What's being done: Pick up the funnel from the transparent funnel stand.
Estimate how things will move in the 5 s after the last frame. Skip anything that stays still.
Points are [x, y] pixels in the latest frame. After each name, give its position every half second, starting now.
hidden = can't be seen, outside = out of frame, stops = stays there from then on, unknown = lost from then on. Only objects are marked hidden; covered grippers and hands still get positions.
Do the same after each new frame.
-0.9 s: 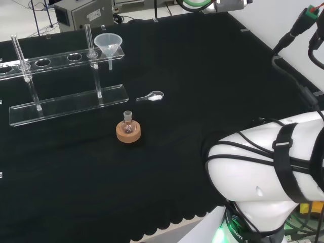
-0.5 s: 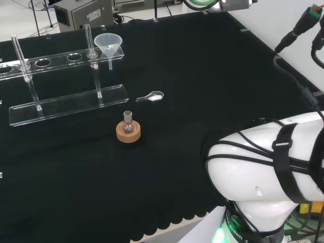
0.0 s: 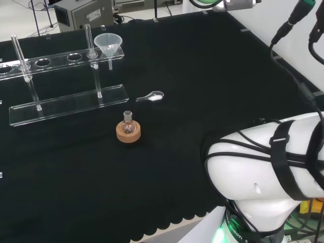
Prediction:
robot's hand: outside outside outside outside [121, 7] [110, 23] [104, 32] [103, 36] [101, 36] [102, 37] [108, 41]

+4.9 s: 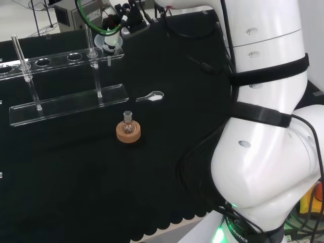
robot's hand: [108, 41] [106, 41] [104, 40] [102, 40] [101, 39] [105, 42] [105, 39] [102, 35] [103, 40] [104, 43] [117, 46]

